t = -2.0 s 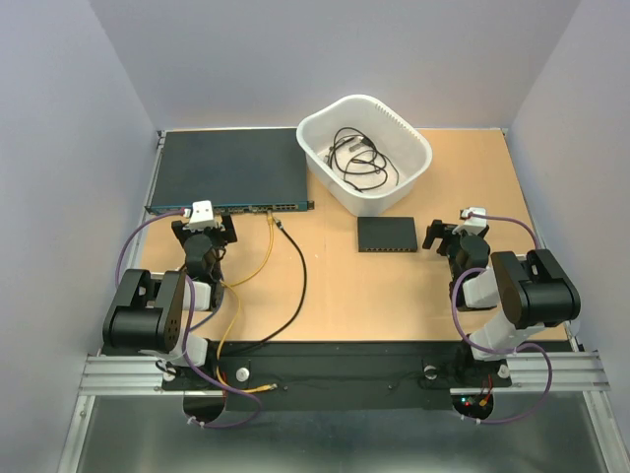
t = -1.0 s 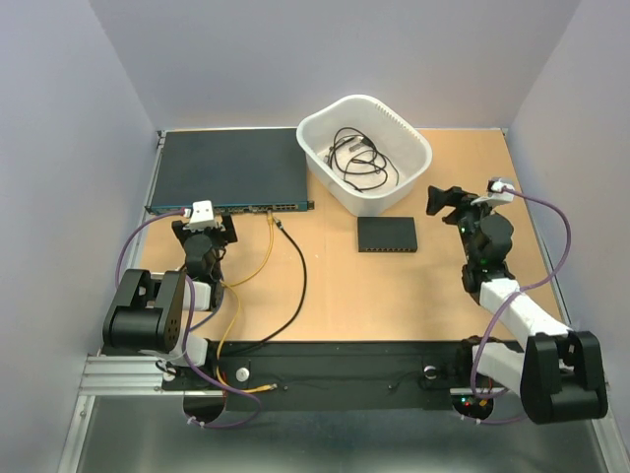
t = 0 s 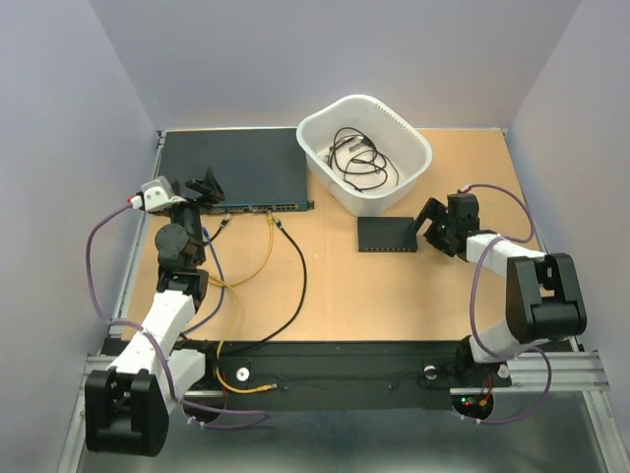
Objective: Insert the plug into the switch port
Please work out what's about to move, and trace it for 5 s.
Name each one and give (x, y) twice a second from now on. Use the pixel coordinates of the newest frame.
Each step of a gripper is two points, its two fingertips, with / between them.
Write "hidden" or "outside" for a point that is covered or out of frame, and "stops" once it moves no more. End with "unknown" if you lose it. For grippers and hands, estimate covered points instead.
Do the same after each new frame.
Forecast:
small black network switch: (387, 235) (366, 234) (348, 234) stops
black ethernet cable: (292, 315) (292, 315) (292, 315) (292, 315) (293, 316) (294, 317) (301, 328) (309, 342) (310, 352) (309, 352) (305, 349)
robot's left gripper: (177, 180)/(207, 168) (216, 212)/(236, 198) (199, 203)/(225, 194) (201, 217)/(229, 210) (202, 217)/(231, 211) (203, 217)/(231, 211) (204, 217)/(229, 211) (257, 226)/(275, 222) (287, 230)/(303, 226) (293, 231)/(302, 229) (300, 228)/(301, 228)
robot's right gripper: (409, 227)/(433, 242) (361, 228)/(386, 236) (339, 232)/(367, 232) (292, 226)/(319, 219) (283, 230)/(308, 221) (286, 223)/(289, 222) (296, 231)/(296, 231) (302, 234)/(302, 234) (297, 247)/(297, 247) (299, 243)/(299, 243) (294, 248)/(306, 242)

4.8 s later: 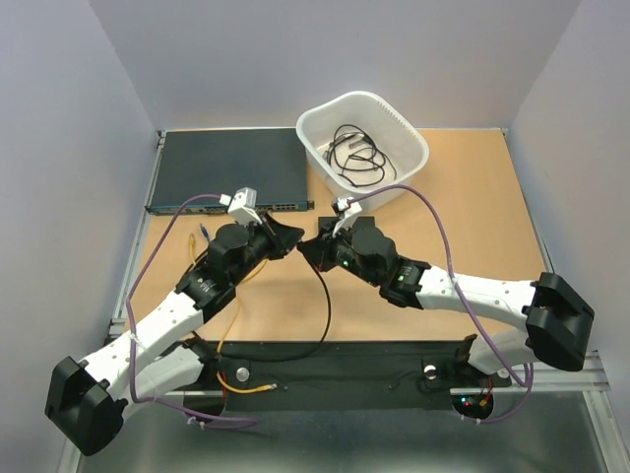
black ethernet cable: (308, 352) (301, 345) (298, 348) (299, 351) (299, 350) (300, 350) (301, 351) (301, 351) (311, 350) (327, 348) (332, 349)
robot's left gripper: (299, 229)/(300, 229) (302, 223)/(304, 224) (295, 255)/(295, 259) (302, 256)/(302, 259) (301, 254)/(301, 258) (303, 253)/(304, 256) (303, 252)/(303, 255) (302, 250)/(303, 253) (305, 248)/(305, 251) (304, 227)/(315, 246) (298, 230)/(317, 233)
robot's right gripper: (299, 245)/(299, 245) (308, 259)/(317, 238) (306, 288)/(305, 272) (305, 277)/(304, 262) (297, 275)/(296, 263) (299, 271)/(297, 261) (295, 270)/(294, 263) (291, 270)/(290, 265) (296, 266)/(296, 264) (356, 231)/(358, 230) (409, 238)/(412, 239)

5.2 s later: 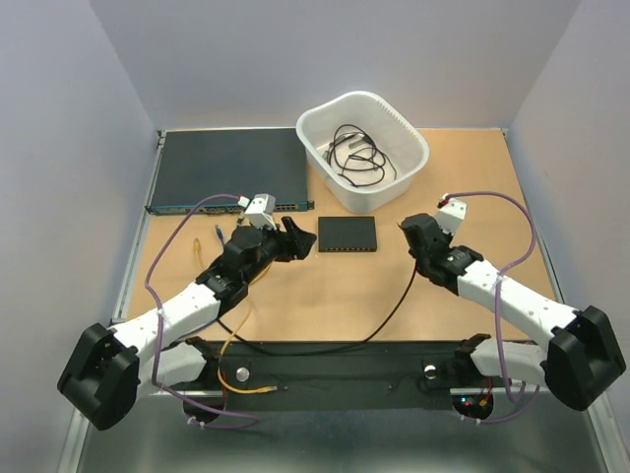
small black network switch: (346, 234) (346, 234) (346, 234) (341, 239) (335, 249) (328, 259) stops
black ethernet cable: (335, 350) (324, 349) (313, 347) (309, 348) (312, 352) (315, 356) (315, 356) (313, 356) (310, 356) stops
robot's left gripper: (295, 235)/(315, 235) (301, 239)/(320, 238) (310, 239)/(327, 237) (313, 252)/(327, 249) (307, 280)/(320, 275) (295, 255)/(311, 251) (266, 221)/(291, 212) (271, 224)/(295, 218) (282, 228)/(304, 223) (287, 231)/(307, 227) (290, 232)/(310, 228)
robot's right gripper: (424, 241)/(426, 242) (404, 248)/(406, 249) (380, 227)/(382, 228) (366, 228)/(368, 229) (356, 238)/(358, 238) (370, 243)/(372, 243) (356, 262)/(359, 262) (348, 281)/(350, 281) (341, 293)/(344, 293) (331, 296)/(333, 296) (330, 299)/(332, 299)

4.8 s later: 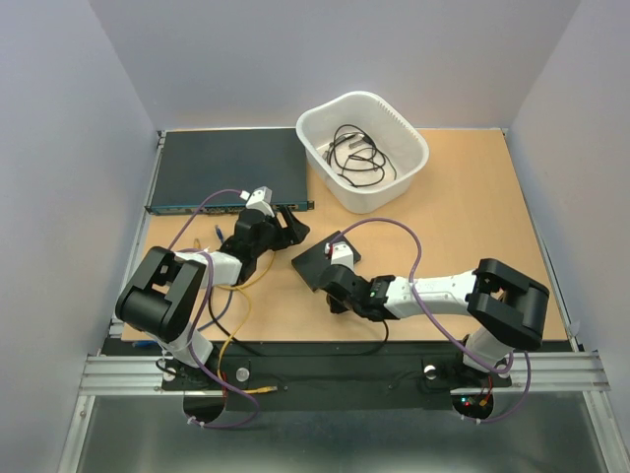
robot's left gripper: (289, 232)/(309, 228) (291, 233)/(311, 229) (291, 237)/(311, 233) (302, 244)/(322, 241) (302, 243)/(322, 241) (306, 245)/(326, 243) (305, 247)/(324, 246) (306, 253)/(324, 252) (309, 261)/(326, 262) (307, 261)/(325, 262) (307, 255)/(326, 257)

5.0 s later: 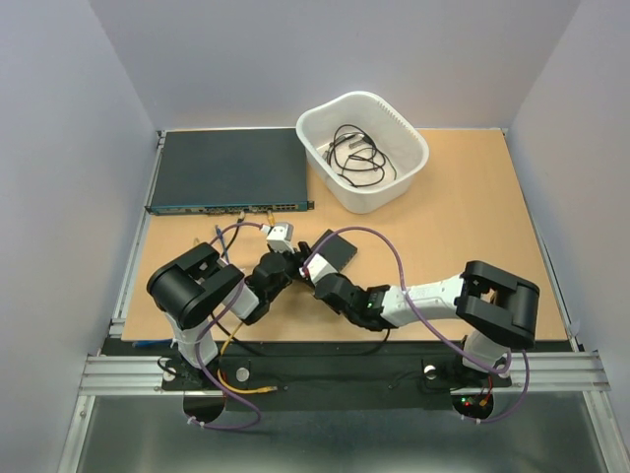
yellow ethernet cable: (245, 299) (245, 299) (245, 299) (245, 299) (245, 299) (245, 299) (245, 299) (245, 299) (245, 299) (247, 296) (259, 296)
robot's left gripper: (307, 255)/(326, 256) (310, 245)/(330, 247) (310, 238)/(329, 240) (305, 239)/(323, 239) (295, 218)/(315, 218) (256, 207)/(279, 202) (257, 230)/(276, 225) (266, 230)/(282, 227) (268, 218)/(275, 216) (275, 220)/(277, 220) (301, 212)/(303, 213)
robot's right gripper: (328, 291)/(330, 289) (329, 283)/(331, 281) (317, 277)/(326, 271) (305, 274)/(323, 263) (298, 266)/(324, 253) (309, 265)/(336, 252) (324, 270)/(351, 259) (325, 269)/(352, 259) (330, 269)/(358, 259) (333, 265)/(360, 254) (329, 276)/(344, 258)

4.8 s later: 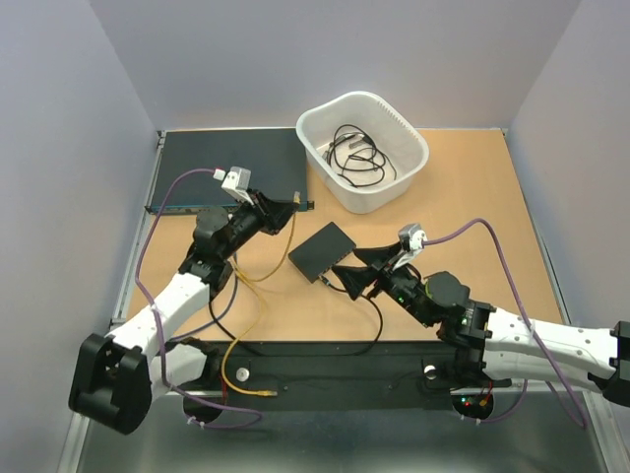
yellow ethernet cable: (258, 295) (262, 298) (266, 301) (269, 304) (269, 304) (268, 304) (268, 304) (269, 304) (272, 305) (275, 307) (277, 314)
robot's left gripper: (294, 202)/(297, 203) (308, 227)/(310, 229) (311, 230)/(312, 233) (306, 227)/(308, 228) (303, 225)/(305, 226) (300, 224)/(303, 225) (302, 225)/(304, 227) (301, 226)/(304, 228) (304, 232)/(308, 235) (325, 248)/(327, 267) (332, 253)/(335, 269)
robot's right gripper: (331, 266)/(350, 251) (322, 278)/(335, 258) (322, 246)/(338, 232) (303, 231)/(317, 224) (301, 226)/(314, 221) (300, 223)/(312, 220) (295, 215)/(307, 212) (298, 214)/(299, 214) (304, 220)/(306, 219) (336, 225)/(336, 224) (322, 241)/(323, 240)

